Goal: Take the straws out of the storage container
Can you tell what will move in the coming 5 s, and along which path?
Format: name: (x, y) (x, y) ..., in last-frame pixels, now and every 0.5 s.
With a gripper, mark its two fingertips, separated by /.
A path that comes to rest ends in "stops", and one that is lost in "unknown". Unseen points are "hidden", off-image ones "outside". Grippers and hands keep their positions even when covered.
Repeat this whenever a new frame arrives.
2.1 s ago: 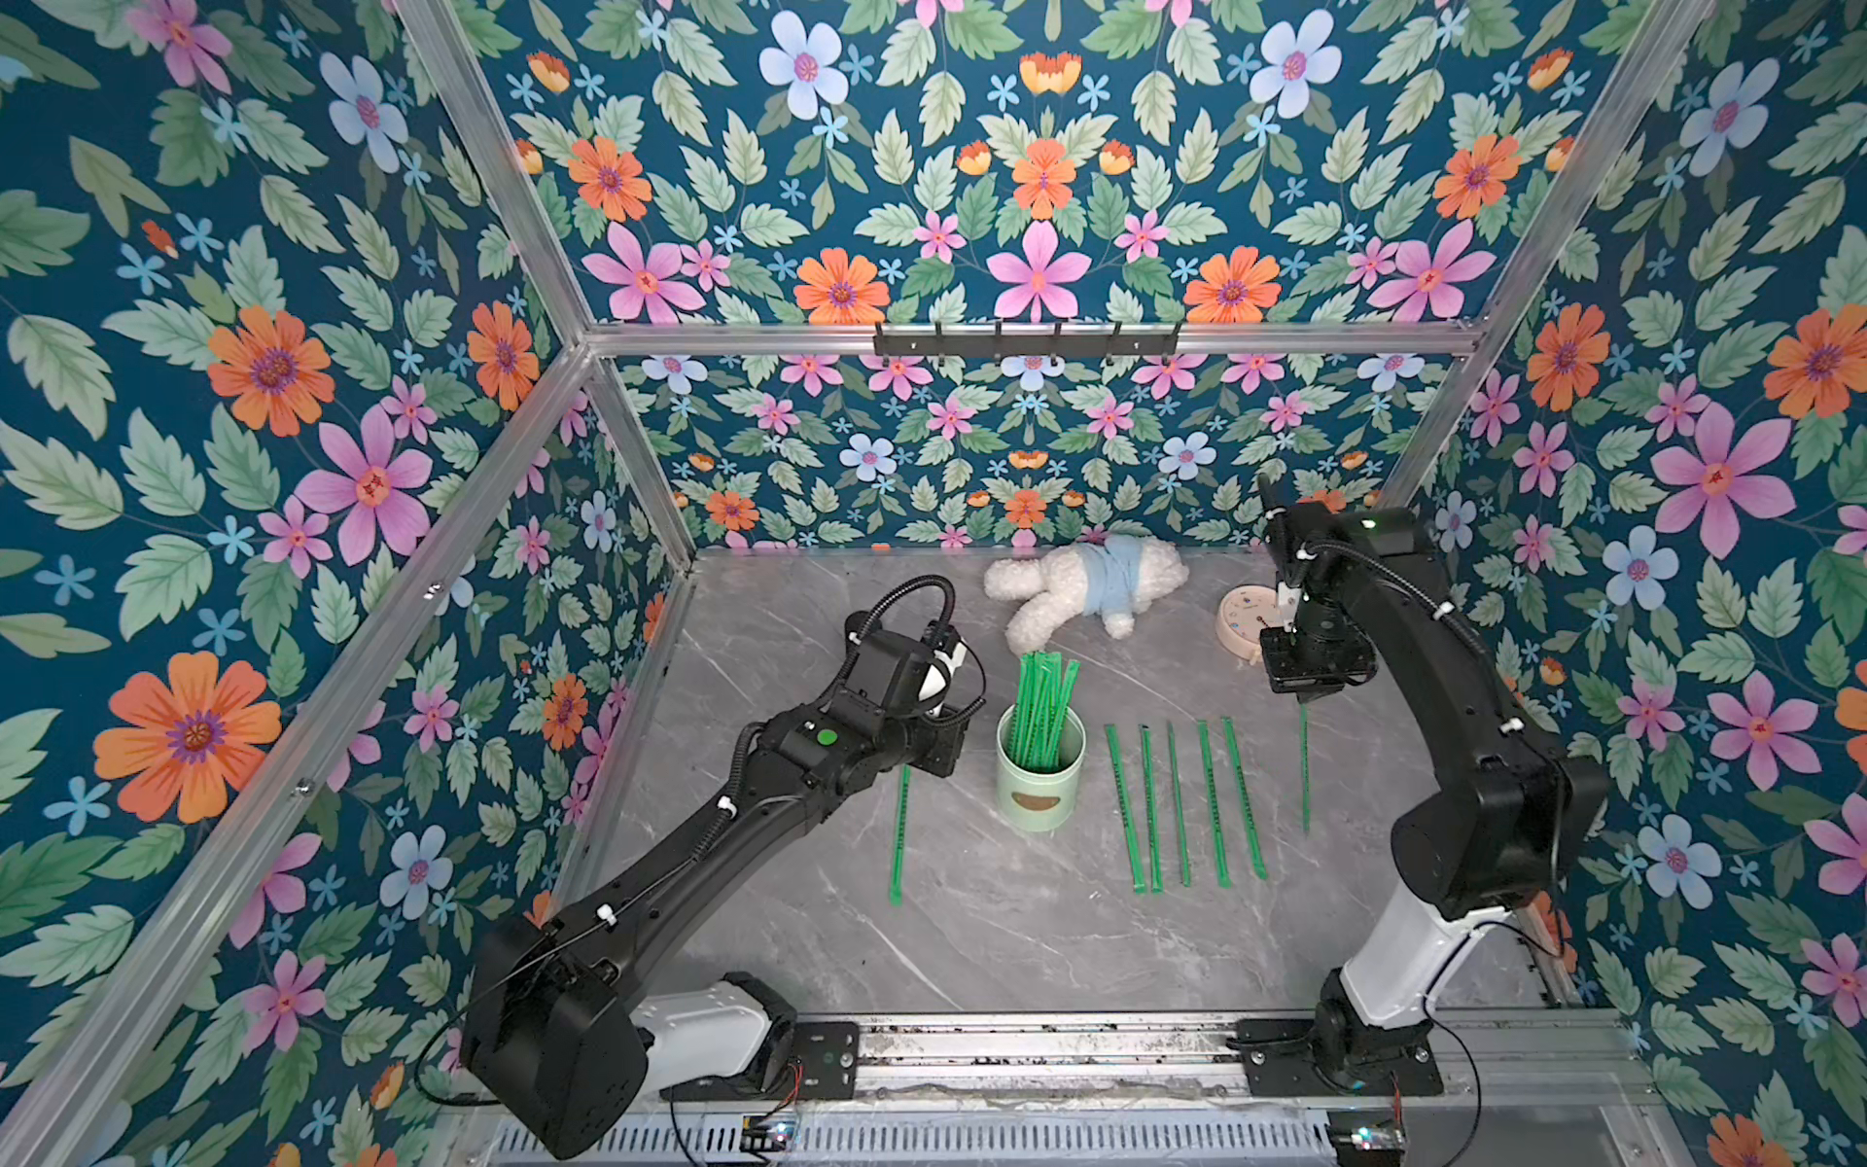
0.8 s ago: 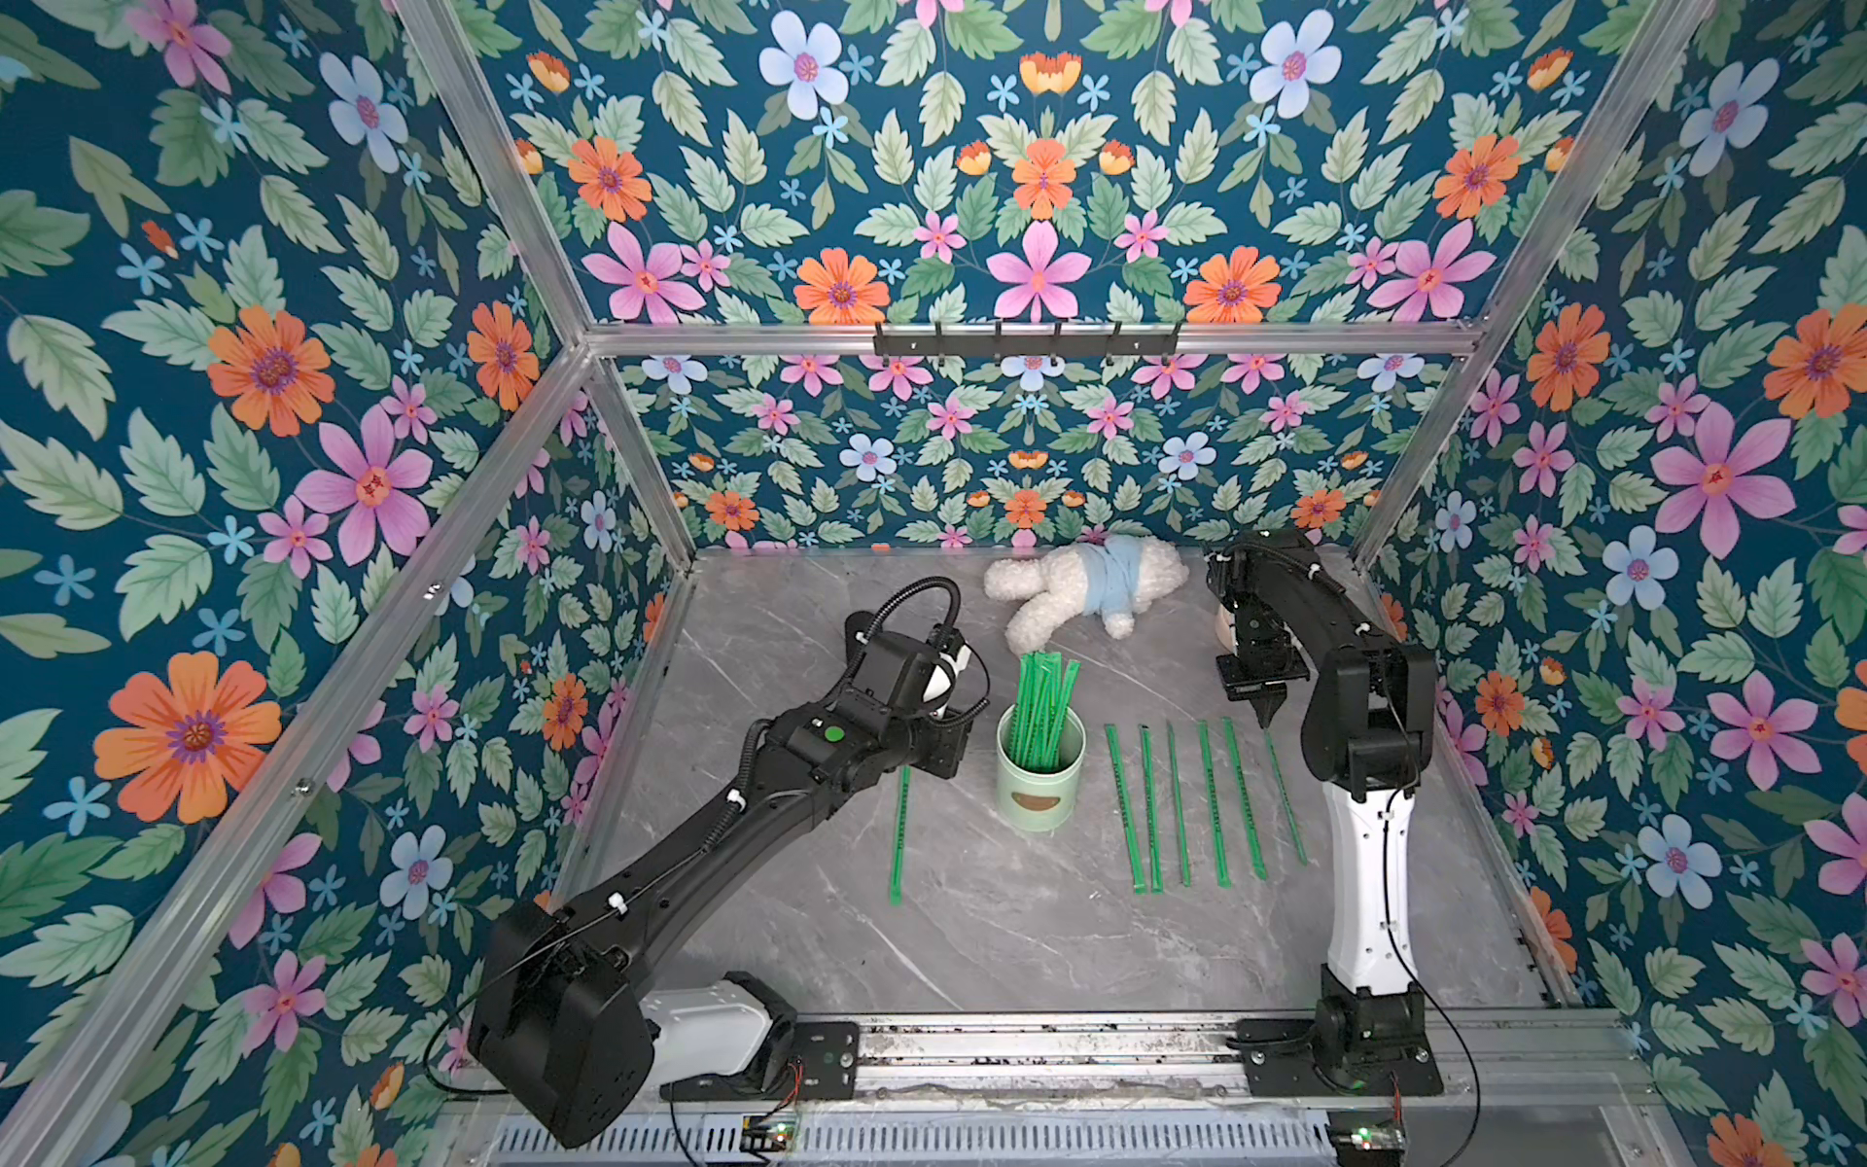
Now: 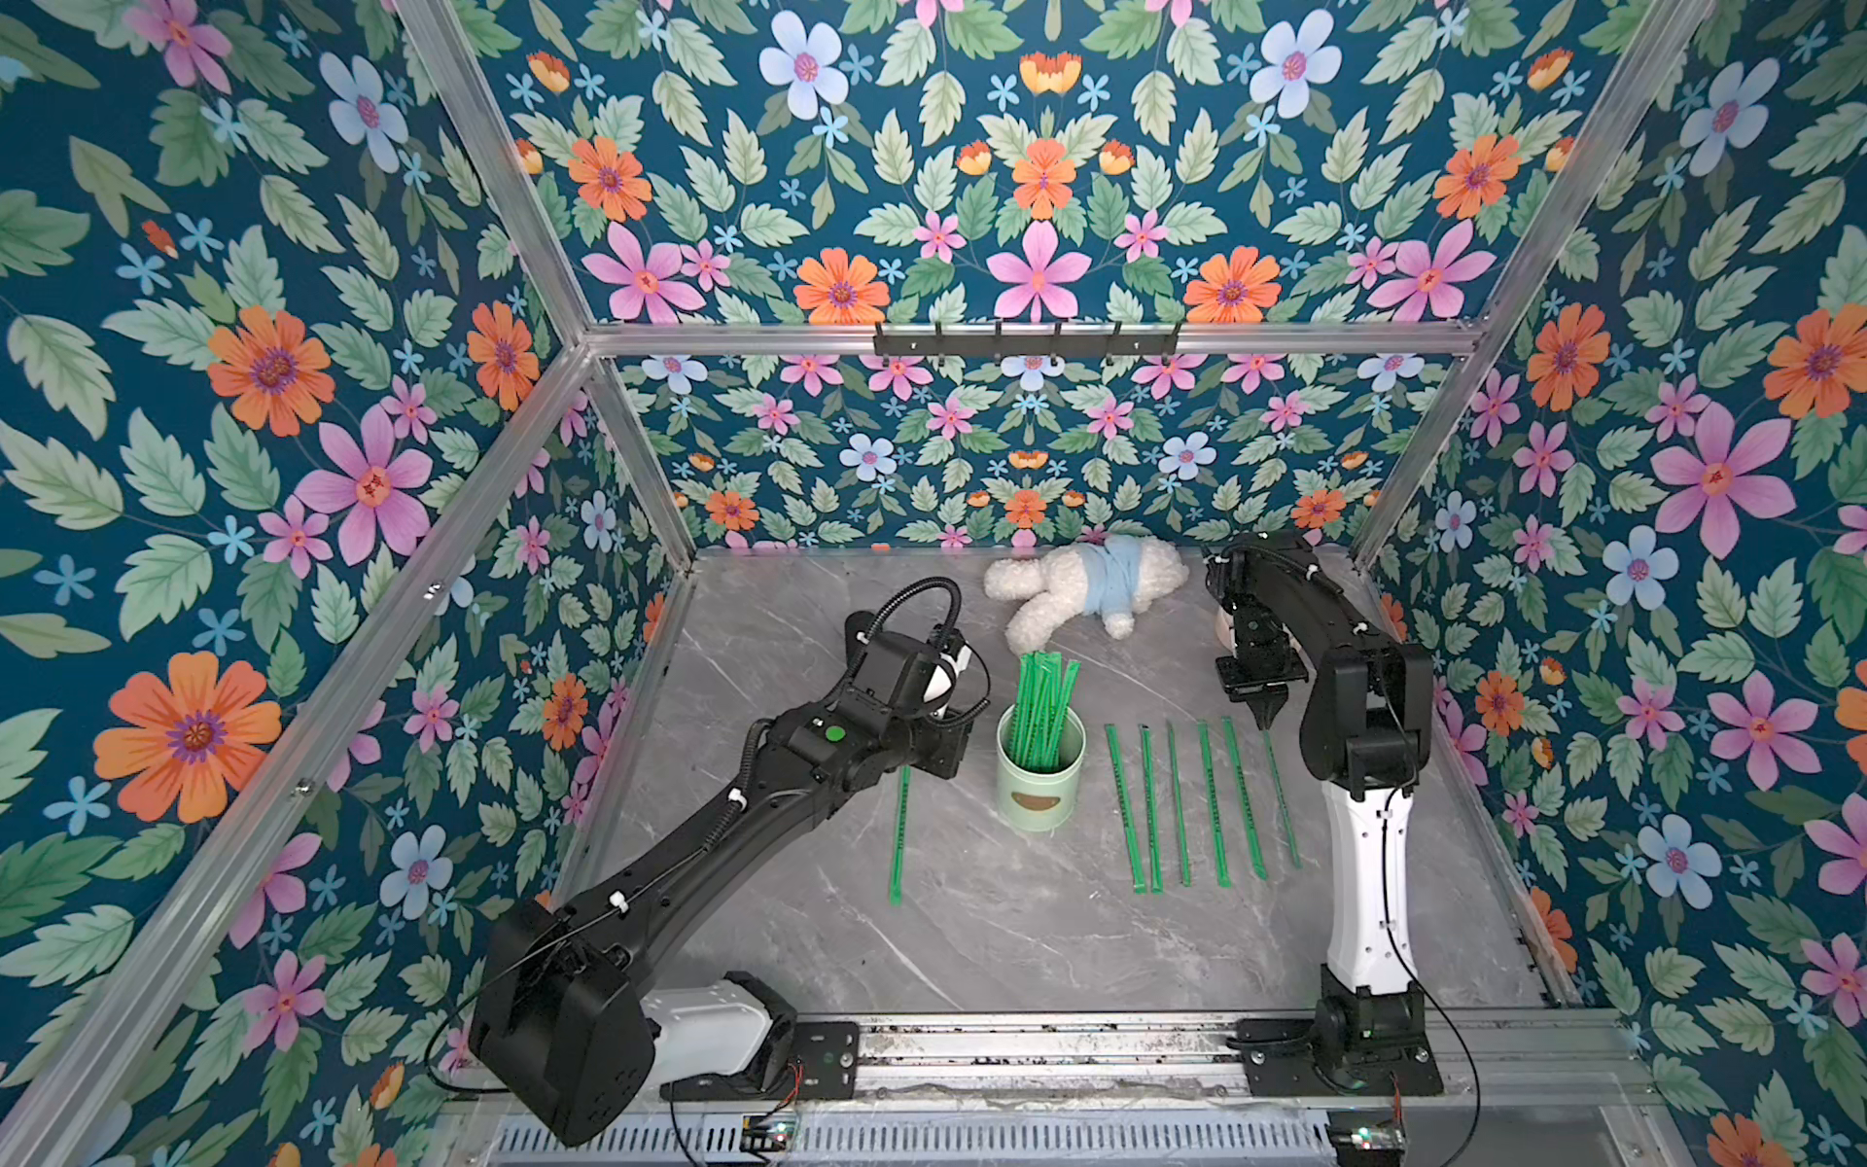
green wrapped straw: (1056, 724) (1056, 724) (1056, 724) (1056, 724) (1056, 724) (1056, 724) (1056, 724) (1085, 713) (1121, 699) (1157, 685) (1257, 727)
robot's right gripper: (1265, 728)/(1269, 728) (1262, 727)/(1271, 725) (1197, 685)/(1207, 685) (1084, 702)/(1097, 702) (1065, 702)/(1079, 701) (1059, 694)/(1070, 694) (1066, 693)/(1068, 693) (1071, 686)/(1072, 686) (1097, 654)/(1097, 654) (1169, 628)/(1170, 627) (1263, 660)/(1263, 660)

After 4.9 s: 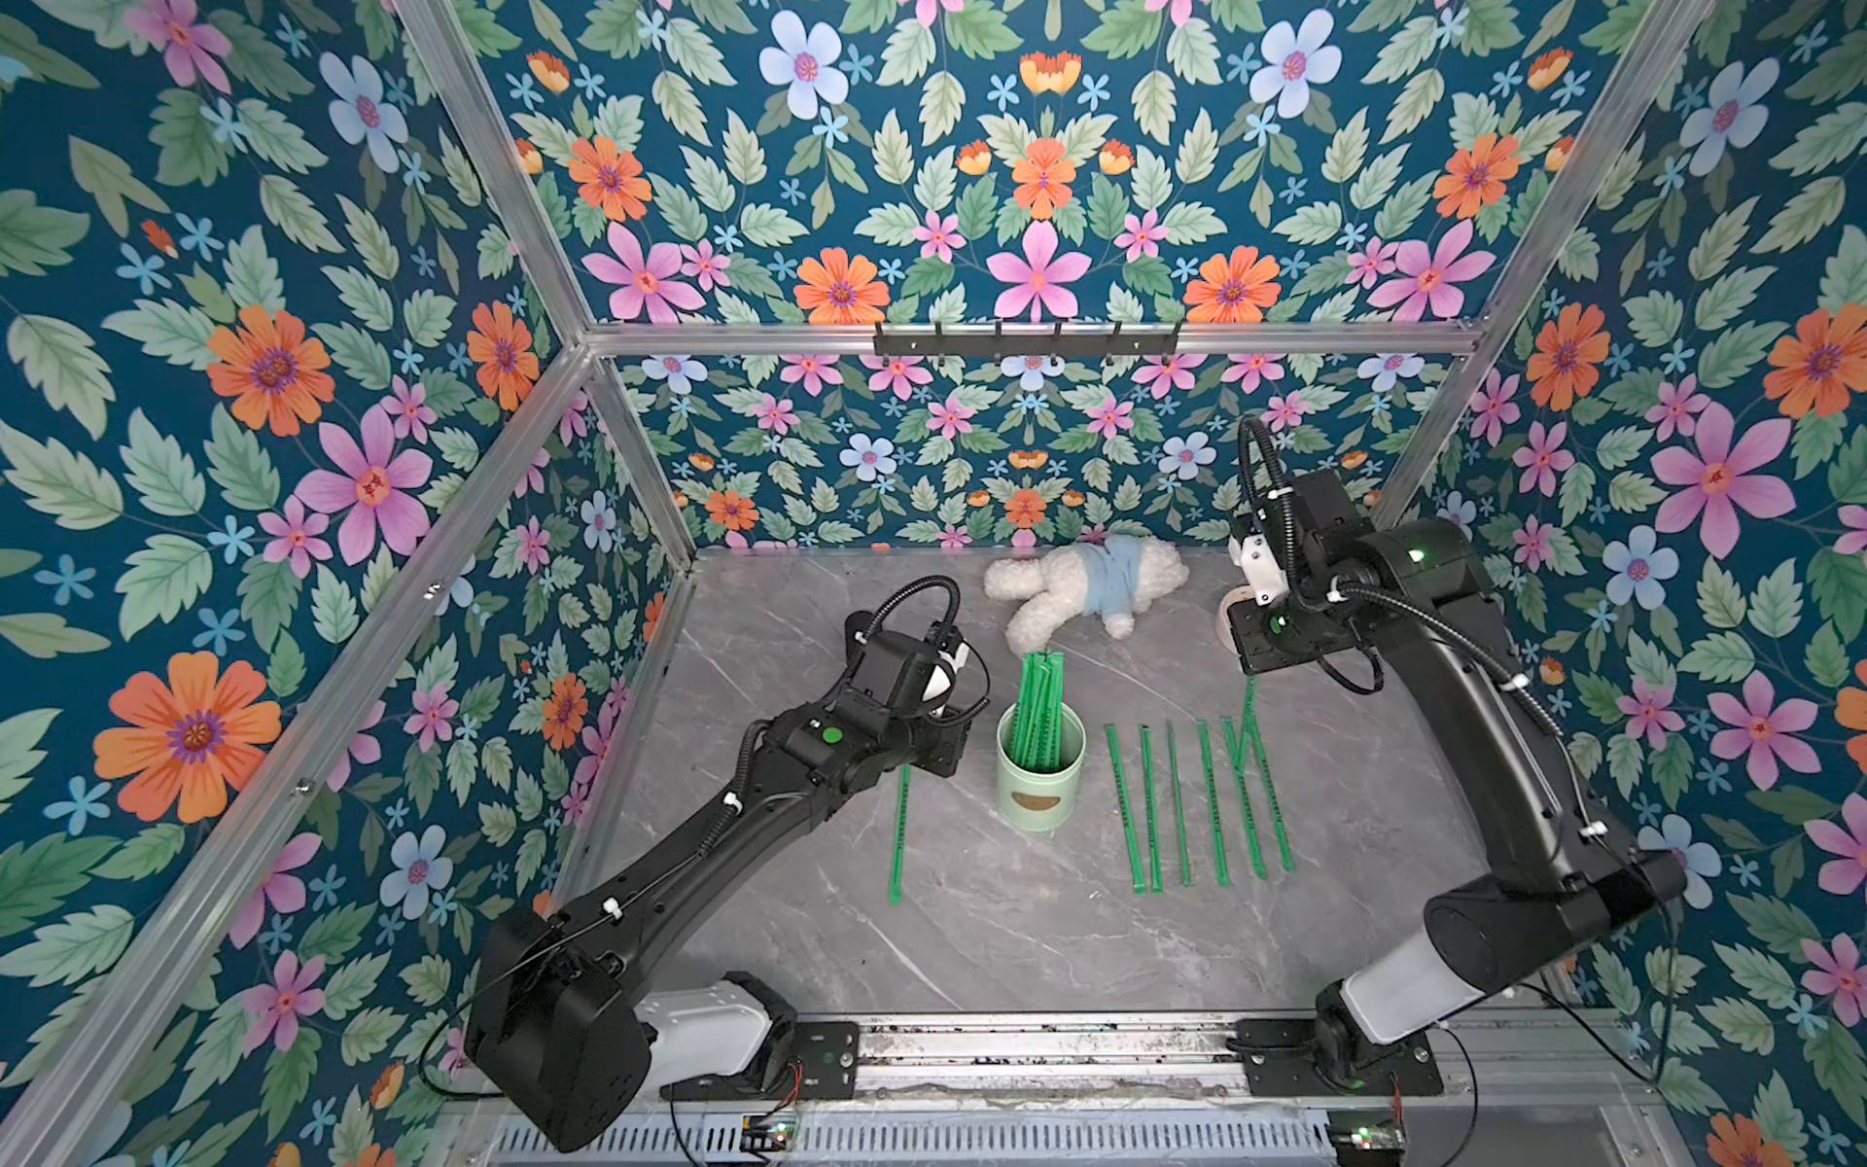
green wrapped straw: (1246, 715) (1304, 776) (1304, 802) (1306, 800) (1302, 795) stops
robot's right gripper: (1253, 648)/(1253, 648) (1295, 701)/(1295, 701) (1295, 729)/(1295, 729) (1289, 726)/(1289, 726) (1285, 724)/(1287, 724) (1284, 724)/(1288, 724) (1284, 718)/(1291, 717) (1222, 694)/(1232, 693) (1081, 724)/(1092, 721) (1038, 721)/(1049, 719) (1031, 715)/(1041, 713)

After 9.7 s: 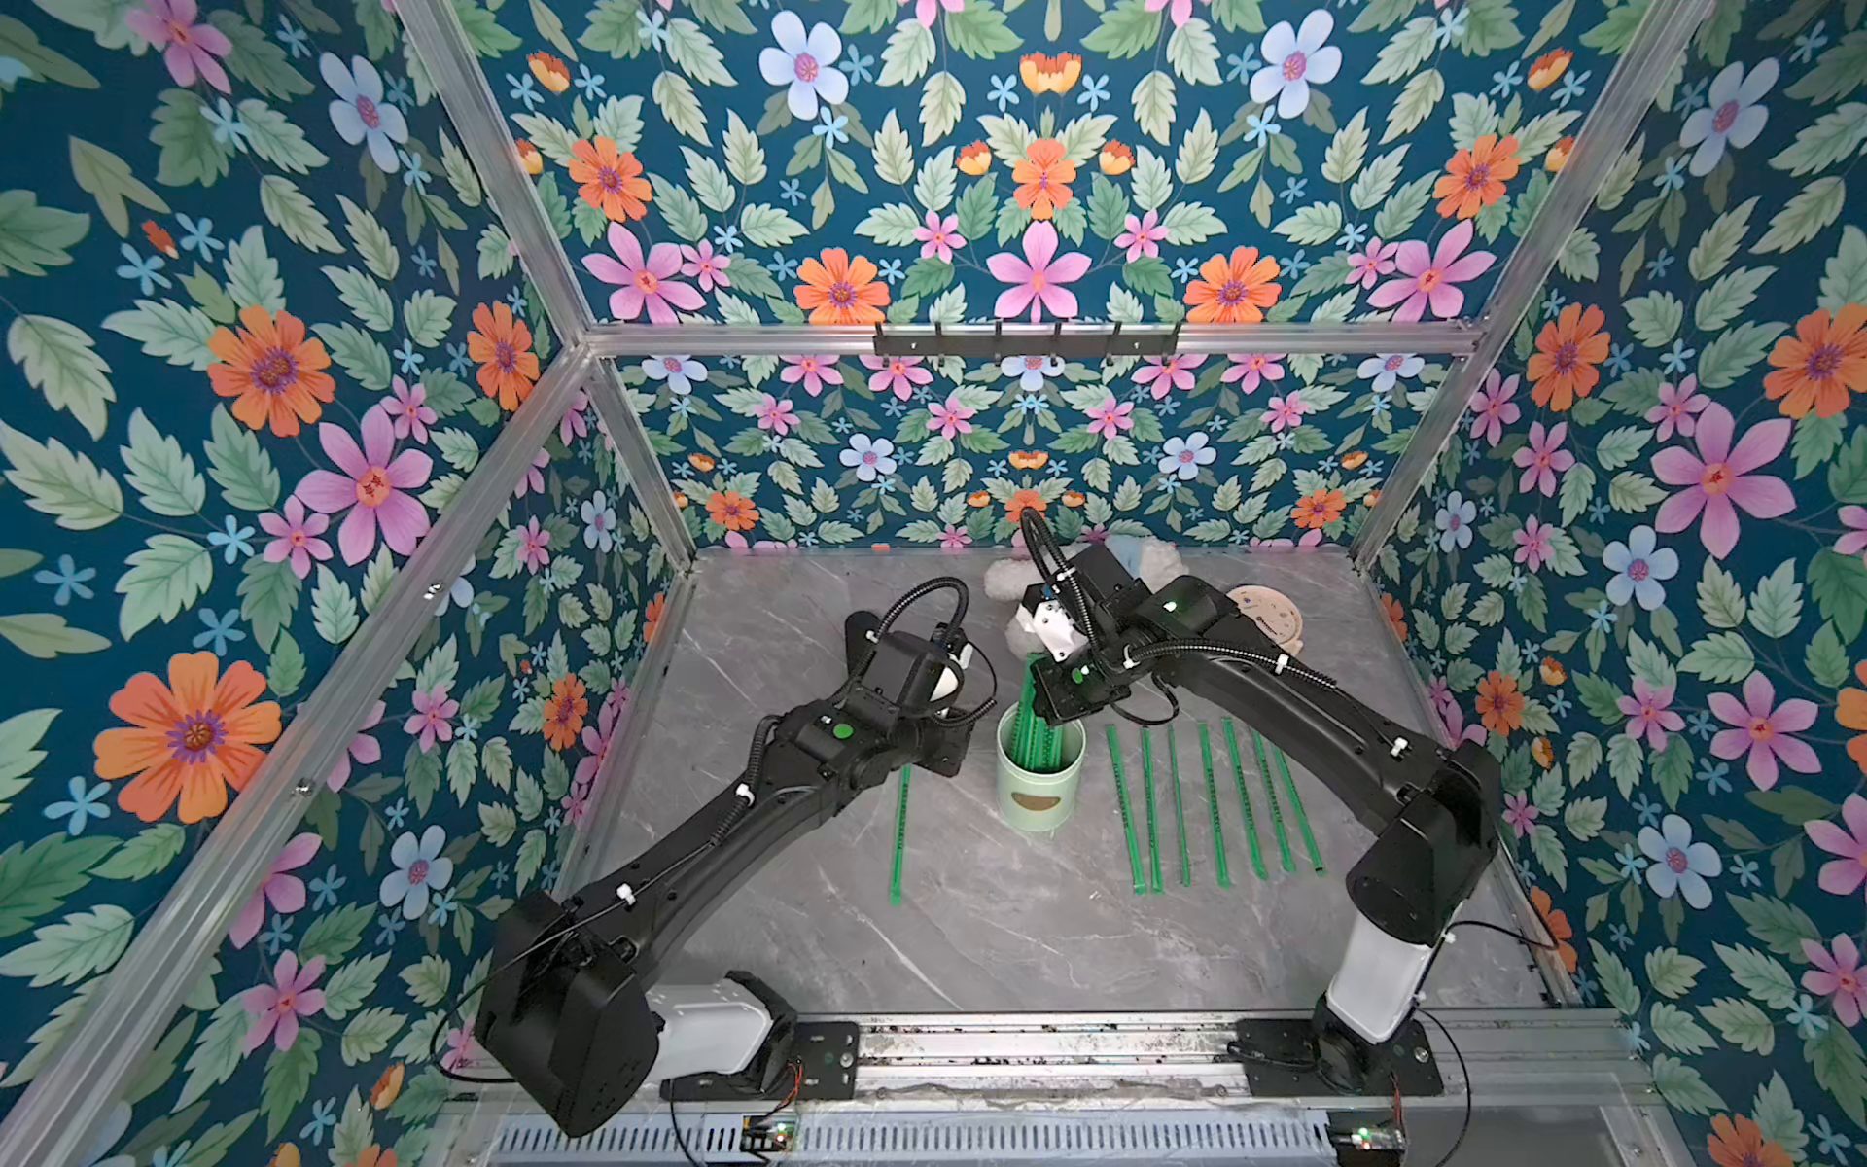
green wrapped straw: (1033, 697) (1044, 693) (1056, 689) (1136, 692) (1226, 708) (1317, 741) (1343, 766) (1324, 773) (1319, 774) (1308, 777) (1301, 779)
robot's right gripper: (1037, 708)/(1038, 708) (1051, 698)/(1052, 697) (1069, 679)/(1070, 678) (1115, 657)/(1116, 657) (1249, 670)/(1250, 670) (1319, 685)/(1319, 685) (1335, 713)/(1335, 713) (1312, 712)/(1312, 712) stops

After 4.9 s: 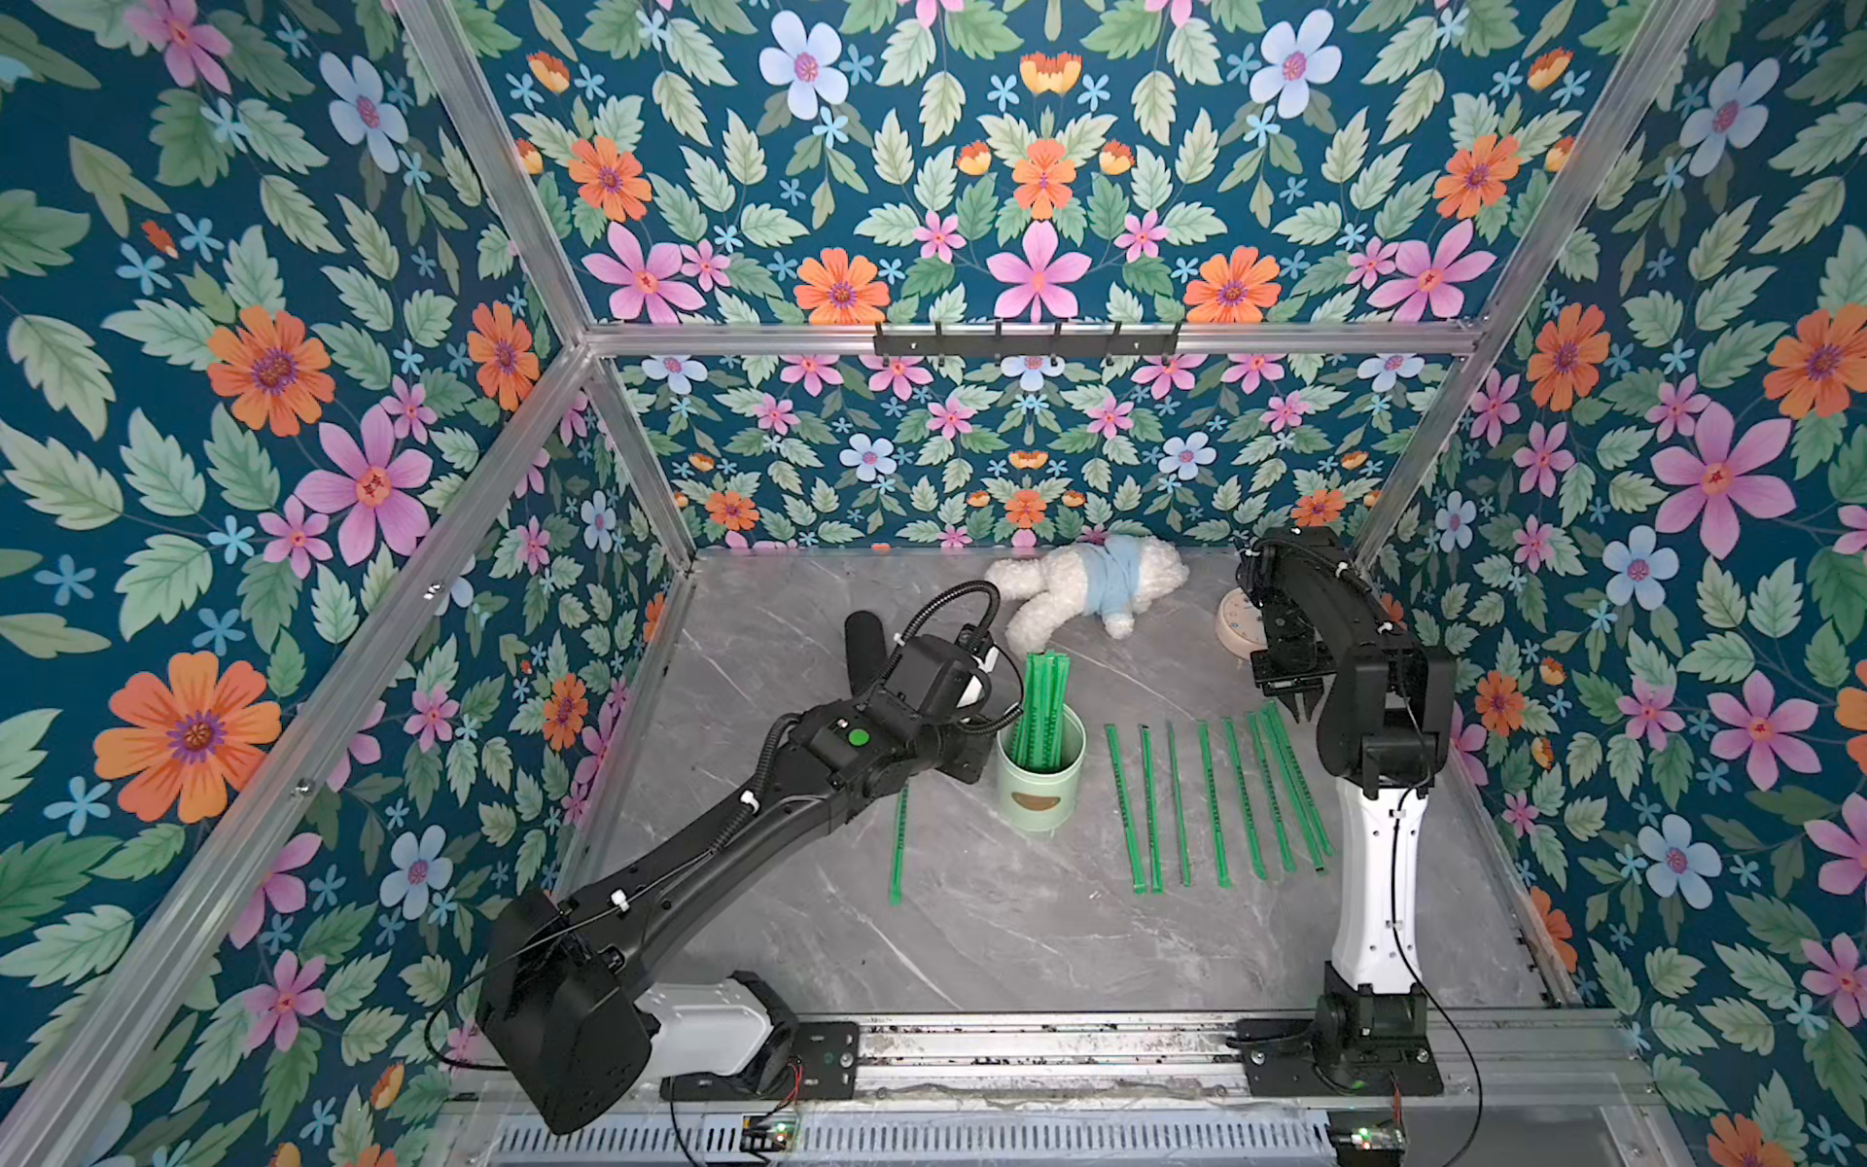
green wrapped straw: (1044, 721) (1044, 721) (1044, 721) (1044, 721) (1044, 721) (1043, 721) (1037, 721) (1033, 719) (1038, 712) (1083, 704) (1192, 722)
robot's right gripper: (1304, 721)/(1311, 720) (1268, 705)/(1275, 705) (1111, 700)/(1123, 699) (1046, 702)/(1058, 700) (1032, 705)/(1046, 702) (1028, 707)/(1043, 703) (1024, 705)/(1038, 701) (1033, 707)/(1038, 705) (1047, 692)/(1051, 691) (1104, 639)/(1107, 638) (1252, 637)/(1255, 637)

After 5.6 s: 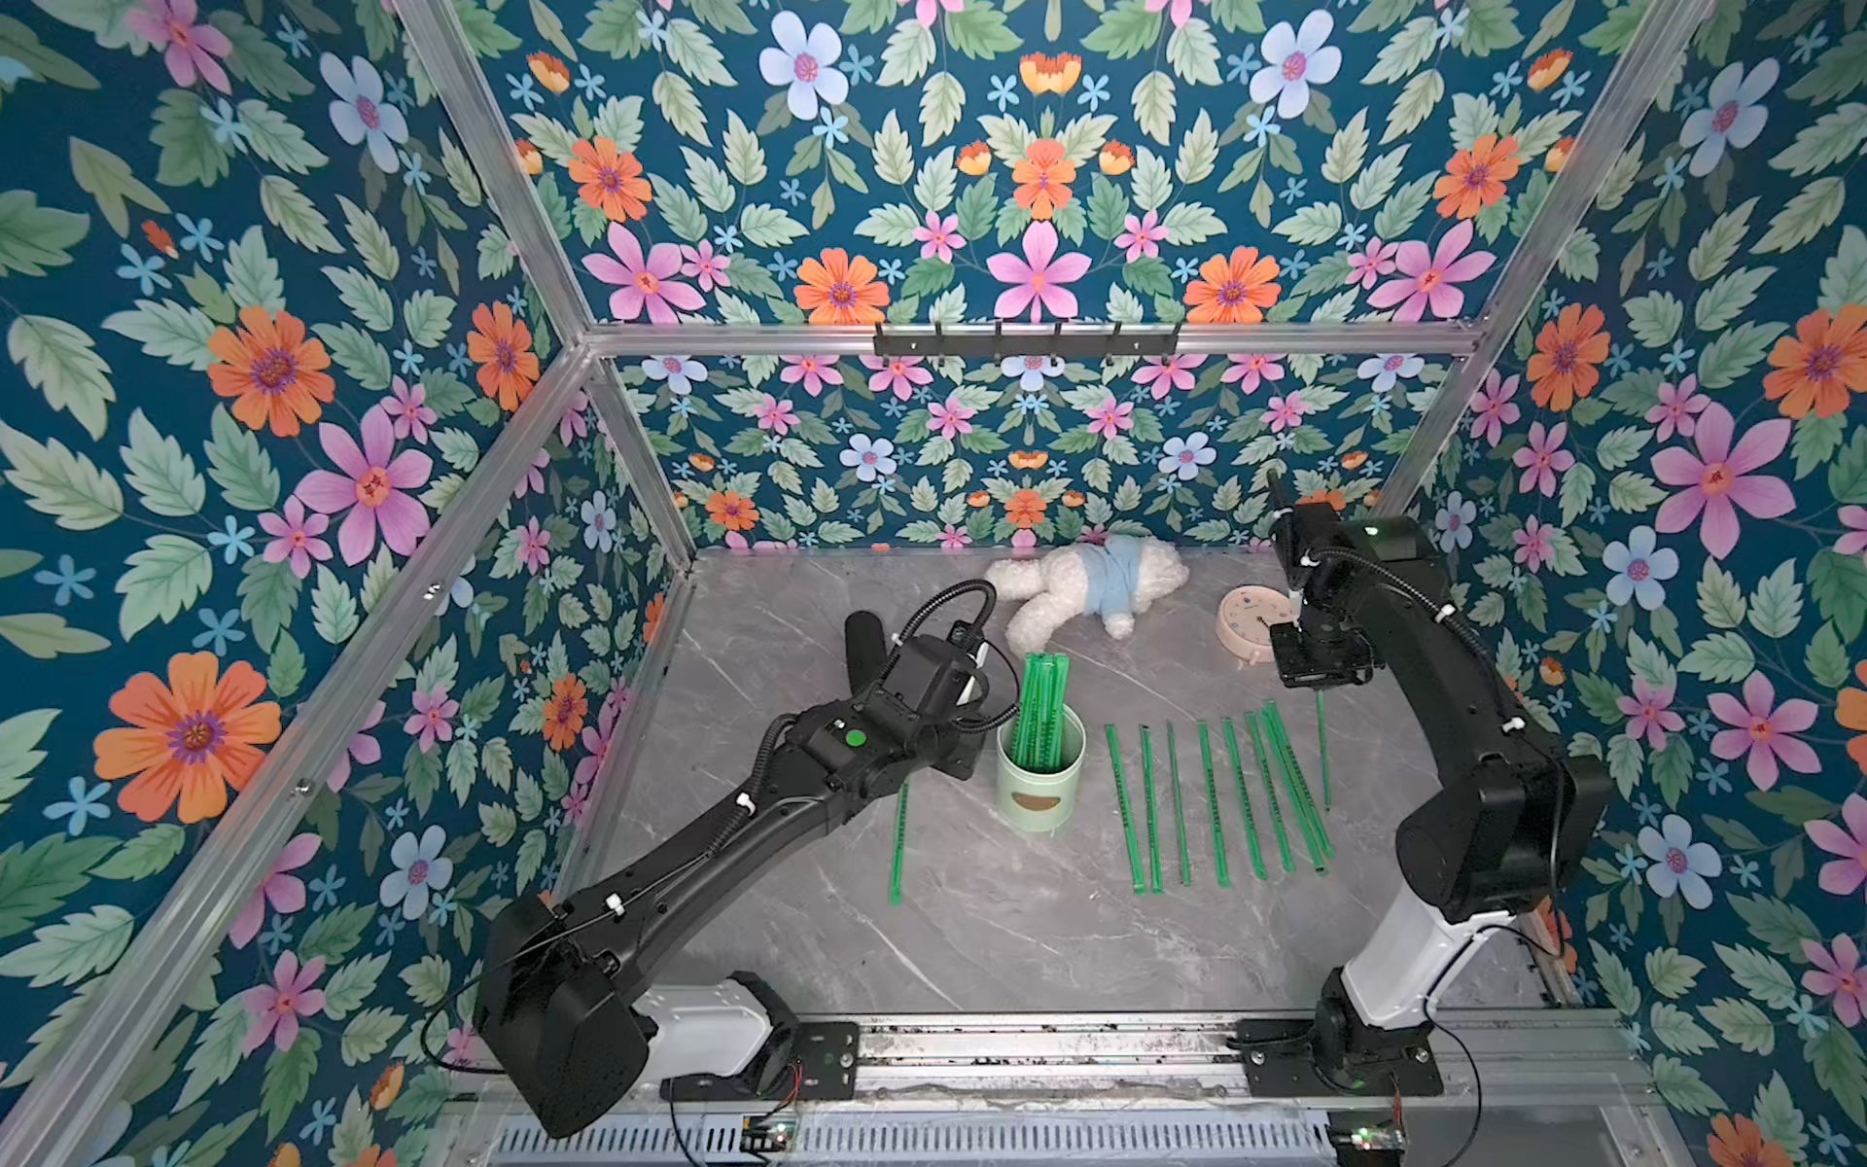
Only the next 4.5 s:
green wrapped straw: (1321, 744) (1329, 767) stops
robot's right gripper: (1318, 686)/(1321, 686) (1333, 712)/(1334, 712) (1320, 717)/(1322, 717) (1313, 719)/(1319, 718) (1312, 720)/(1322, 718) (1287, 689)/(1299, 689) (1212, 703)/(1227, 703) (1094, 702)/(1107, 700) (1055, 707)/(1067, 704) (1056, 703)/(1070, 700)

